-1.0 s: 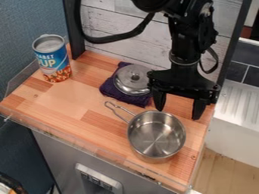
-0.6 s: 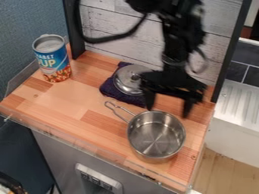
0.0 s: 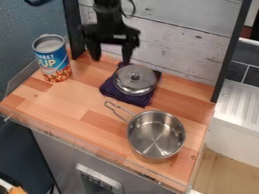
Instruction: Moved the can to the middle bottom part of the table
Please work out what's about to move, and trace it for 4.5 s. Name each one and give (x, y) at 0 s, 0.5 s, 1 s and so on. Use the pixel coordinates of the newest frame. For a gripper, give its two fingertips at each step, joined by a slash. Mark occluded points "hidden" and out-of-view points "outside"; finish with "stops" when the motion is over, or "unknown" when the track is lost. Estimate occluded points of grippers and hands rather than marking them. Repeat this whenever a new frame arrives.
alphabet soup can: (52, 58) (52, 58) (52, 58) (52, 58) (52, 58) (50, 58) (51, 62) (55, 72) (59, 85) (61, 98)
black robot gripper: (96, 60)/(126, 65) (68, 37)/(96, 41) (59, 36)/(86, 40) (51, 34)/(75, 38) (42, 32)/(65, 36) (44, 33)/(66, 38) (47, 40)/(69, 45) (52, 57)/(74, 62) (56, 71)/(79, 77) (56, 83)/(81, 89)

